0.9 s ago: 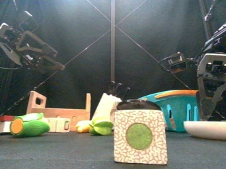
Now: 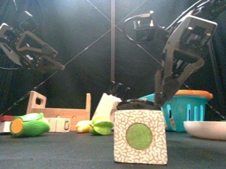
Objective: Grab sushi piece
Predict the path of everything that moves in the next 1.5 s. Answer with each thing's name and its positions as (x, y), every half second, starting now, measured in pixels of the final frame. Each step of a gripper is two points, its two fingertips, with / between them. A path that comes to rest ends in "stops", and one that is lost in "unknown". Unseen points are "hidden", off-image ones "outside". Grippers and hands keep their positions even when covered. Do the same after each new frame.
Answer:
right gripper: (158, 108)/(156, 105) (144, 118)/(139, 113) (134, 123)/(129, 117) (129, 131)/(125, 124)

